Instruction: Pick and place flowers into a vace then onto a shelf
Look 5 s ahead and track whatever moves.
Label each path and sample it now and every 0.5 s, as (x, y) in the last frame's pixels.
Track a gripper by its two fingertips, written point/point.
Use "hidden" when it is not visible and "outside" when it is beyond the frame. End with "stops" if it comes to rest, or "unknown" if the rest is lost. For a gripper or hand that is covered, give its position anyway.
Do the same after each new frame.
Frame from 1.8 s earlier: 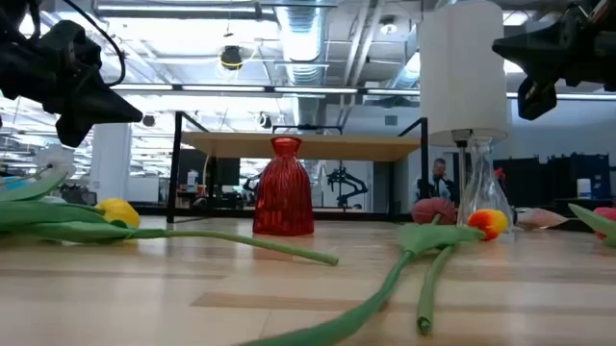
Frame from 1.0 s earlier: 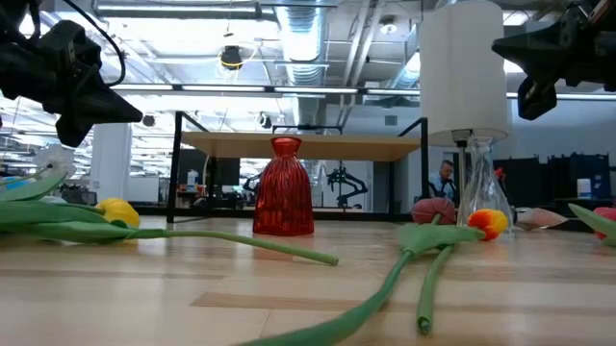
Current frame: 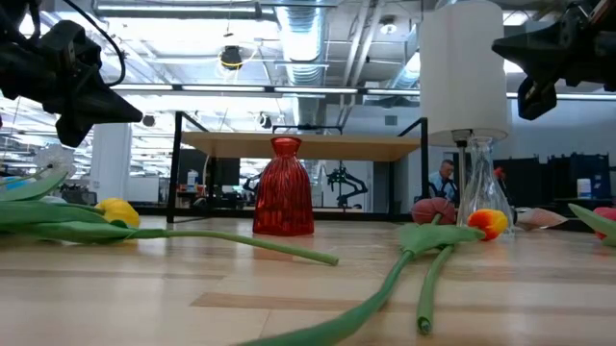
robot's left gripper: (142, 118)/(142, 118) (142, 118)/(142, 118) (142, 118)/(142, 118) (150, 101)/(150, 101) outside outside outside (157, 4)/(157, 4) (158, 14)/(158, 14) stops
robot's right gripper: (491, 47)/(491, 47) (491, 47)/(491, 47) (491, 48)/(491, 48) (499, 13)/(499, 13) outside outside (515, 59)/(515, 59) (541, 79)/(541, 79) (538, 144)/(538, 144) (513, 157)/(524, 157) (478, 165)/(513, 165)

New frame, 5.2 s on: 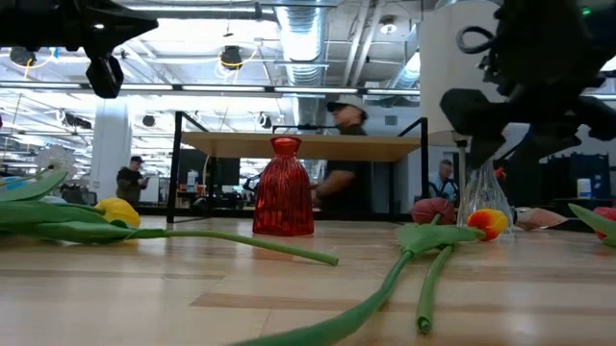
clear glass vase: (484, 190) (484, 190) (482, 189) (483, 189) (428, 144) (372, 100) (353, 93) (355, 105) stops
dusky pink tulip: (397, 267) (397, 267) (397, 267) (397, 267) (391, 270) (386, 272) stops
robot's left gripper: (158, 22)/(158, 22) (158, 23)/(158, 23) (158, 25)/(158, 25) (158, 37)/(158, 37) (149, 94)/(149, 94) (145, 106)/(145, 106) stops
robot's right gripper: (470, 168)/(506, 169) (456, 179)/(491, 181) (465, 179)/(481, 179) (466, 178)/(482, 179) (432, 145)/(447, 146) (359, 67)/(372, 71) (340, 77)/(352, 80) (344, 97)/(355, 99) (346, 102)/(362, 105) (343, 100)/(361, 103) (346, 92)/(362, 93)

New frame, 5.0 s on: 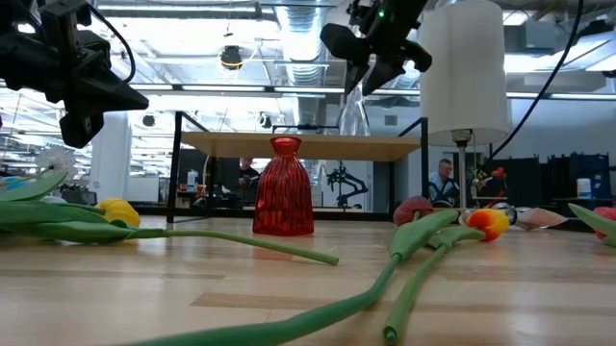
robot's left gripper: (148, 105)/(148, 105) (149, 105)/(149, 105) (151, 106)/(151, 106) (155, 83)/(155, 83) (164, 47)/(164, 47) (200, 54)/(200, 54) (248, 101)/(248, 99) (239, 131)/(247, 126) (259, 157)/(275, 155) (274, 161)/(293, 158) (291, 162)/(312, 157)
robot's right gripper: (347, 91)/(362, 93) (354, 92)/(367, 95) (387, 96)/(387, 96) (465, 87)/(465, 87) (505, 152)/(506, 152) (536, 149)/(536, 149) (546, 148)/(546, 148) (559, 134)/(559, 134) (569, 128)/(569, 128) (573, 128)/(573, 128) (578, 127)/(578, 127)

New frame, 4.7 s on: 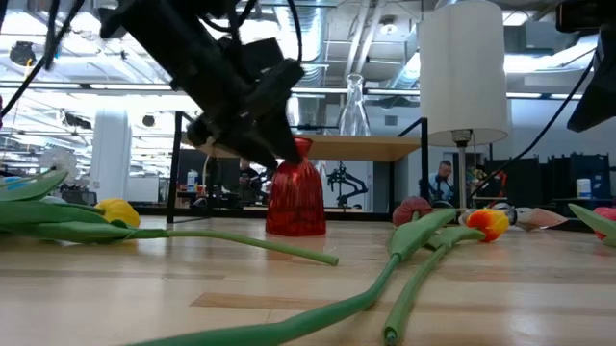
red ribbed glass vase: (295, 189) (295, 189) (296, 189) (302, 186) (337, 154) (345, 86) (286, 56) (267, 53) (259, 82) (251, 110) (251, 115)
robot's left gripper: (280, 167)/(301, 163) (294, 166)/(316, 160) (298, 170)/(319, 164) (303, 168)/(316, 164) (332, 151)/(345, 140) (376, 48)/(384, 24) (306, 36)/(311, 27) (274, 35)/(280, 33) (266, 70)/(274, 67) (255, 102)/(264, 100) (253, 105)/(263, 103)
robot's right gripper: (575, 128)/(575, 128) (578, 126)/(578, 126) (573, 124)/(573, 124) (567, 121)/(567, 121) (567, 121)/(567, 121) (567, 121)/(567, 121) (549, 112)/(549, 112) (544, 108)/(544, 108) (512, 92)/(512, 92) (508, 92)/(508, 92) (507, 91)/(507, 91)

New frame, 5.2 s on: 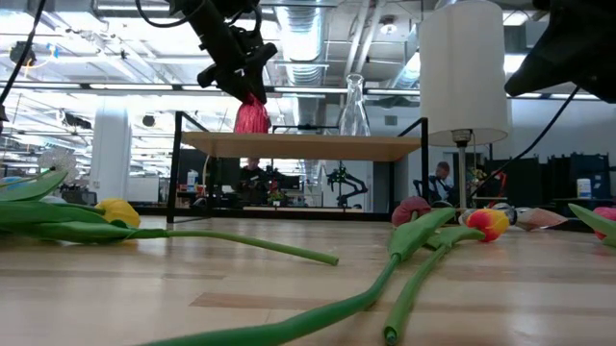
robot's left gripper: (254, 105)/(265, 102) (251, 101)/(262, 98) (249, 94)/(260, 90) (247, 101)/(257, 98) (244, 104)/(257, 99) (239, 109)/(253, 102) (236, 105)/(250, 98) (211, 89)/(224, 79) (185, 80)/(195, 69) (162, 45)/(164, 26) (162, 38)/(166, 21)
robot's right gripper: (507, 91)/(507, 91) (507, 92)/(507, 92) (507, 91)/(507, 91) (507, 91)/(507, 91) (507, 91)/(507, 91) (507, 92)/(507, 92) (507, 92)/(507, 92) (507, 91)/(507, 91) (473, 56)/(473, 56) (597, 108)/(597, 108) outside

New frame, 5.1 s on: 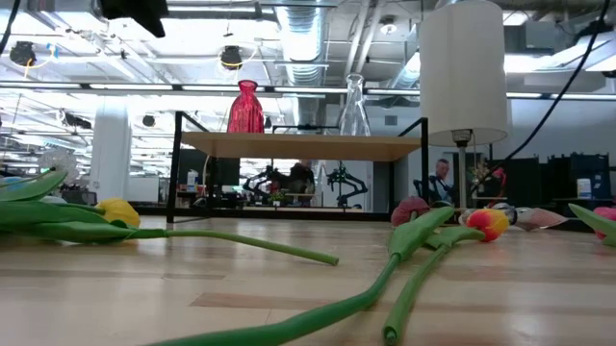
bright pink tulip: (601, 224) (601, 224) (601, 224) (601, 224) (601, 224) (601, 224) (588, 228) stops
purple flower sprig: hidden hidden hidden hidden hidden hidden (597, 165) (554, 52) hidden hidden hidden
robot's left gripper: (165, 36)/(168, 19) outside outside outside outside outside outside outside outside outside outside

